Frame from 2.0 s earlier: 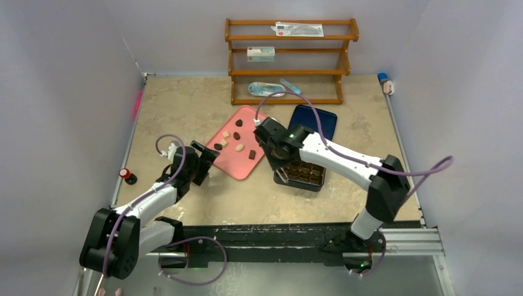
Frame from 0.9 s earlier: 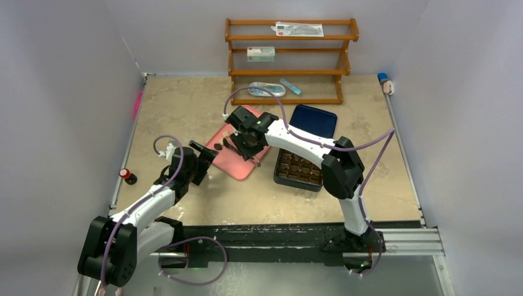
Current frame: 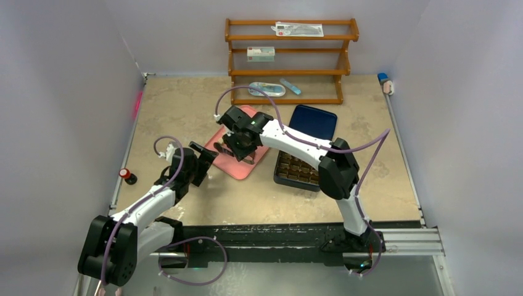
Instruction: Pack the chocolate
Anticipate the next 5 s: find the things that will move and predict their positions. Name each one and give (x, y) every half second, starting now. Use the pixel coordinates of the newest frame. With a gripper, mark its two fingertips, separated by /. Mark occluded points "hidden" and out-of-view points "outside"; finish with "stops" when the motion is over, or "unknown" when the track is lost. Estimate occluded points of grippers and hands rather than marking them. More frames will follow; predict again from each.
metal tongs with black tips: (235, 154) (232, 154) (226, 153) (228, 154) (230, 155) (231, 155) (233, 153) (234, 154) (235, 162) (239, 167) (239, 167)
robot's right gripper: (239, 158)/(244, 155) (237, 158)/(242, 155) (230, 158)/(235, 154) (232, 162)/(236, 157) (236, 163)/(239, 161) (241, 163)/(244, 160) (240, 157)/(243, 155) (240, 157)/(242, 155) (239, 164)/(244, 159) (239, 169)/(248, 160) (241, 173)/(250, 163)

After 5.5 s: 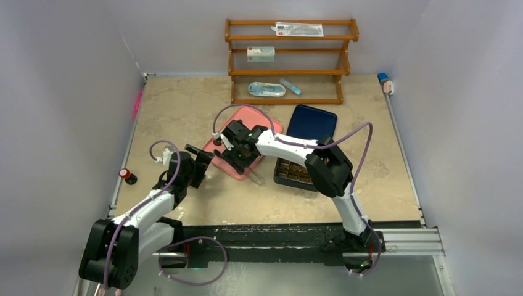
metal tongs with black tips: (239, 167) (239, 163) (238, 162) (237, 160) (235, 158) (233, 155) (231, 154) (233, 154) (235, 152) (249, 153) (278, 164)
dark oval chocolate: (217, 142) (217, 142) (216, 141) (216, 140) (216, 140) (216, 140) (216, 140) (216, 140) (217, 136) (217, 131) hidden
robot's right gripper: (240, 171)/(248, 162) (243, 168)/(246, 165) (239, 167)/(244, 161) (239, 166)/(244, 160) (240, 164)/(246, 158) (237, 162)/(242, 156) (236, 159)/(239, 156) (238, 158)/(238, 158) (240, 156)/(240, 156) (242, 151)/(242, 151) (272, 155)/(272, 155)

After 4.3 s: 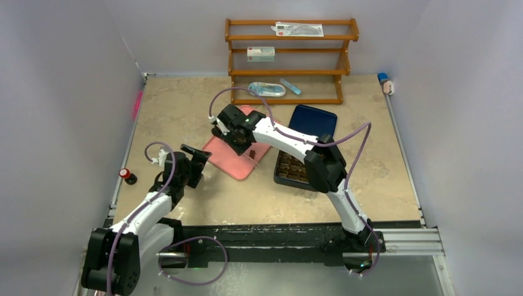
metal tongs with black tips: (237, 148) (267, 159) (293, 170) (300, 173) (307, 176) (313, 179) (313, 179) (312, 179) (307, 173) (296, 168) (275, 164)
dark oval chocolate: (217, 131) hidden hidden hidden hidden (297, 156) (297, 156) (297, 156) hidden hidden hidden
robot's right gripper: (239, 152)/(239, 152) (257, 151)/(257, 151) (295, 167)/(295, 167) (314, 172)/(314, 172) (317, 179)/(317, 179) (314, 183)/(319, 182) (313, 183)/(319, 182) (313, 183)/(319, 182) (312, 180)/(316, 179) (296, 172)/(300, 171) (275, 168)/(279, 166)

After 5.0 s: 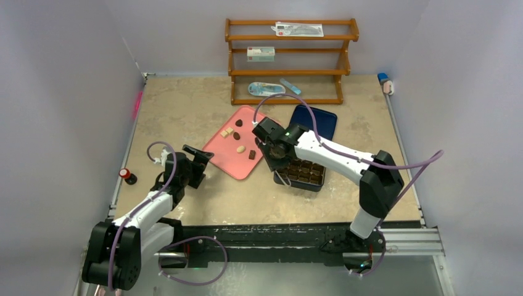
metal tongs with black tips: (274, 164) (264, 162) (258, 161) (257, 162) (255, 162) (254, 161) (255, 161) (255, 160) (248, 156) (245, 153) (242, 150)
cream square chocolate: (224, 133) (224, 133) (224, 133) (224, 133) (224, 133) (224, 134) (218, 145) (212, 151) stops
brown oval chocolate: (236, 136) (236, 136) (236, 136) (236, 136) (236, 136) (236, 136) (245, 128) (252, 122) hidden hidden hidden
robot's right gripper: (274, 168)/(278, 166) (262, 164)/(269, 161) (258, 168)/(265, 164) (257, 167)/(263, 163) (255, 169)/(261, 165) (257, 169)/(261, 166) (259, 168)/(260, 167) (259, 167)/(260, 167) (245, 155)/(249, 152) (248, 160)/(254, 156) (244, 155)/(249, 151)

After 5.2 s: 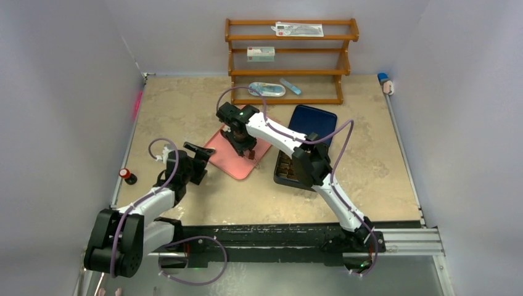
metal tongs with black tips: (240, 150) (240, 148) (243, 149) (244, 146) (274, 159) (303, 173) (318, 180) stops
robot's right gripper: (243, 155)/(249, 151) (243, 154)/(246, 151) (249, 154)/(249, 154) (248, 149)/(248, 149) (275, 158)/(275, 158) (315, 179)/(315, 179) (324, 185)/(324, 185) (326, 188)/(326, 188) stops

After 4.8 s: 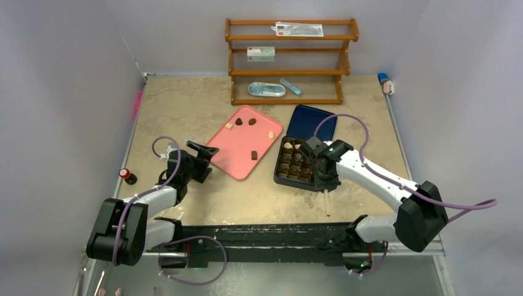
metal tongs with black tips: (320, 184) (318, 182) (317, 181) (316, 180) (316, 180) (316, 180) (316, 180) (319, 178) (311, 164) (283, 148) (266, 140)
robot's right gripper: (325, 190)/(327, 190) (324, 189)/(327, 189) (322, 188)/(327, 188) (321, 188)/(327, 187) (321, 187)/(327, 187) (321, 187)/(327, 187) (321, 187)/(327, 187) (322, 184)/(325, 184) (310, 166)/(312, 166) (279, 151)/(282, 151) (262, 143)/(267, 142)

